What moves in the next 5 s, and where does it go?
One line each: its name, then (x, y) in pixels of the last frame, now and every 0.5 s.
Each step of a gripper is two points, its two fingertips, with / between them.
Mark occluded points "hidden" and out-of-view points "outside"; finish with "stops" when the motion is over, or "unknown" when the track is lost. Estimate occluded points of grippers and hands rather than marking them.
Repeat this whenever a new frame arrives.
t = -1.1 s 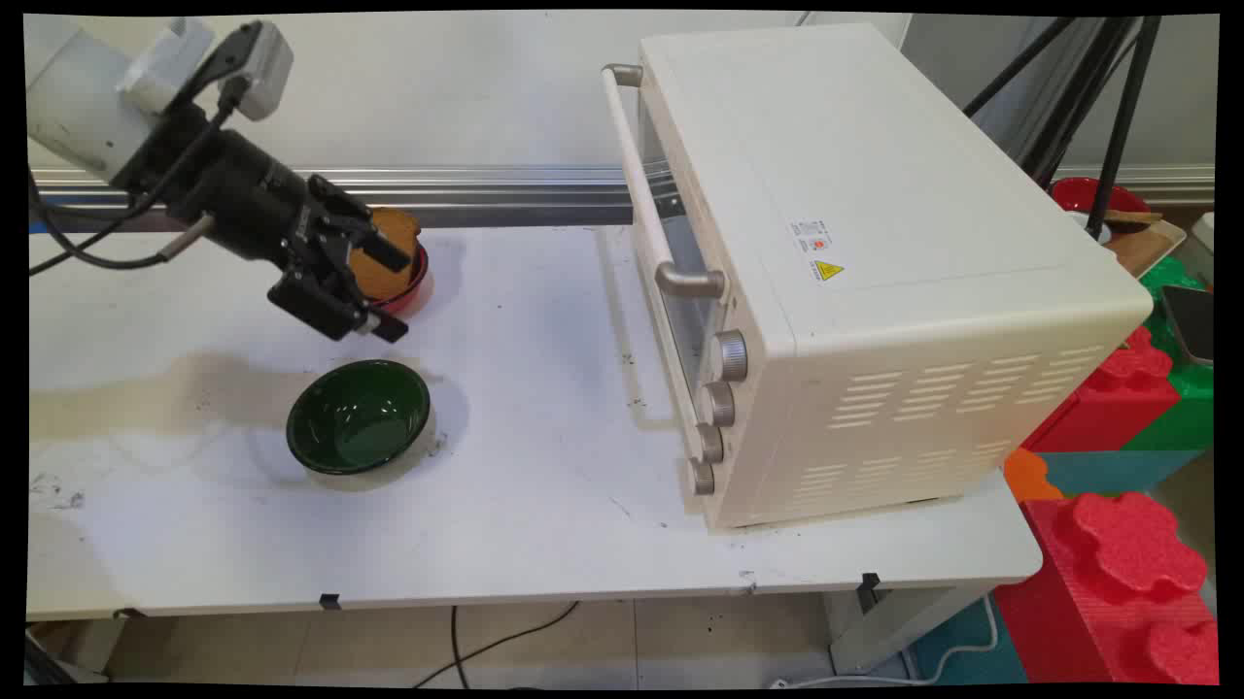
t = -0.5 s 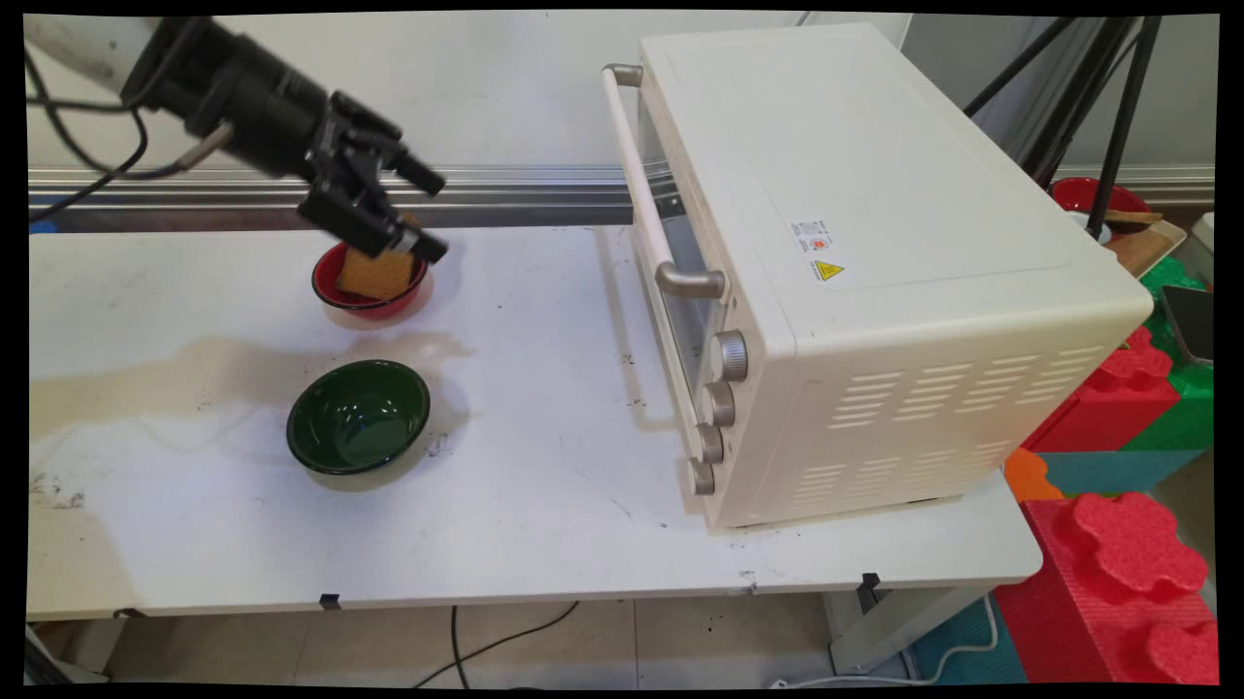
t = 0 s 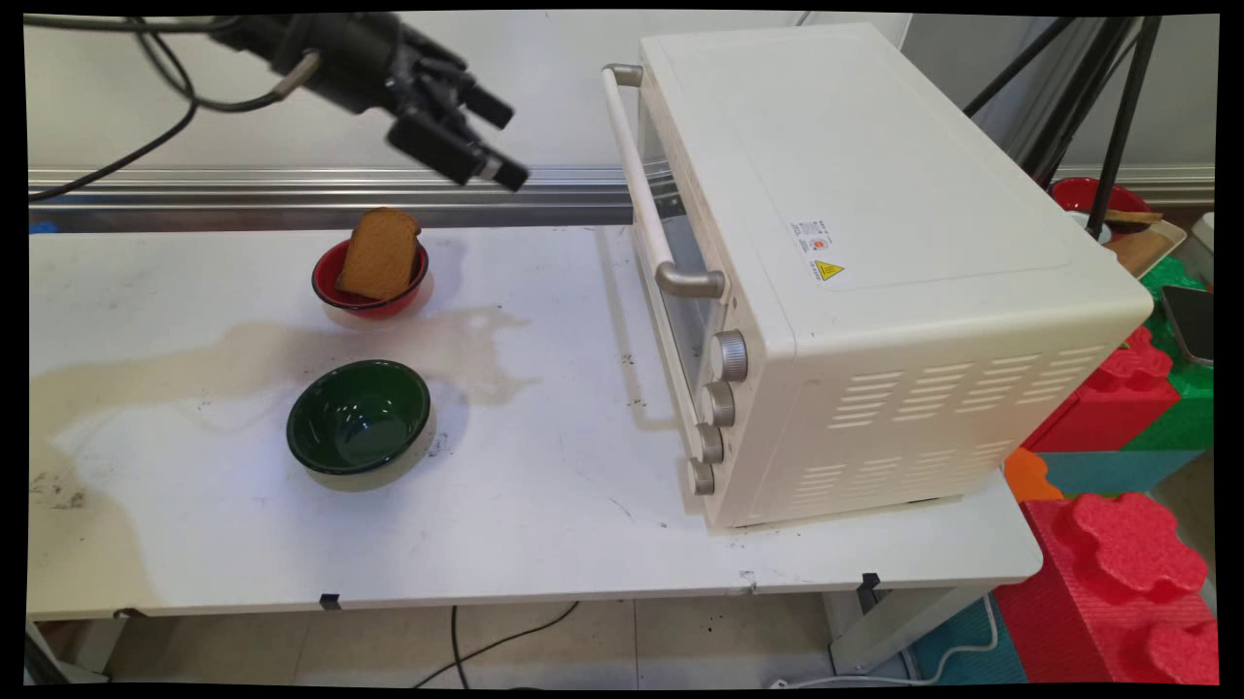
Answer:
toaster oven glass door: (669, 252) (669, 252) (669, 252) (669, 252) (669, 252) (666, 252) (654, 254) (632, 259) (606, 268) (586, 279) (571, 294)
black robot gripper: (523, 181)/(509, 118) (609, 147)/(586, 89) (645, 144)/(623, 93) (655, 148)/(639, 115) (664, 158)/(654, 140) (667, 182)/(661, 169) (650, 208)/(645, 196) (609, 235)/(606, 222) (561, 265)/(559, 253) (521, 296)/(519, 284) (495, 331)/(493, 318)

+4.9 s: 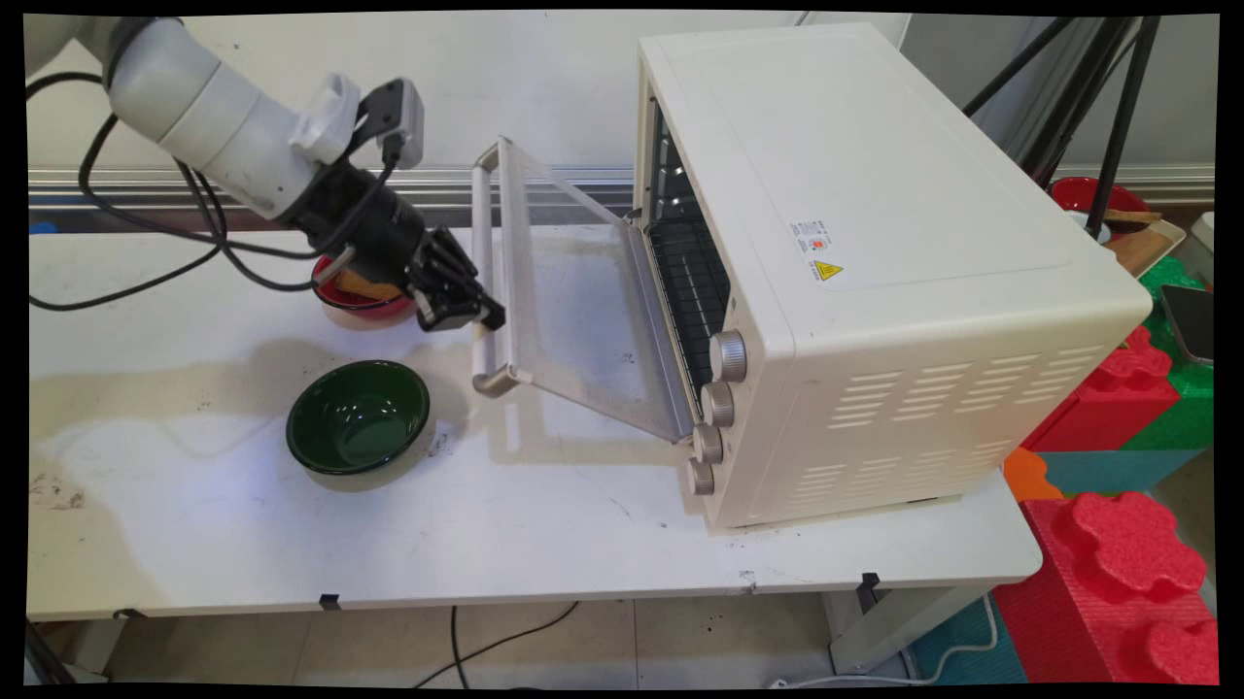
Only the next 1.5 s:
toaster oven glass door: (573, 289) (564, 308) (562, 315) (561, 321)
black robot gripper: (500, 320)/(498, 309) (481, 359)/(479, 345) (476, 372)/(474, 357) (471, 383)/(470, 368)

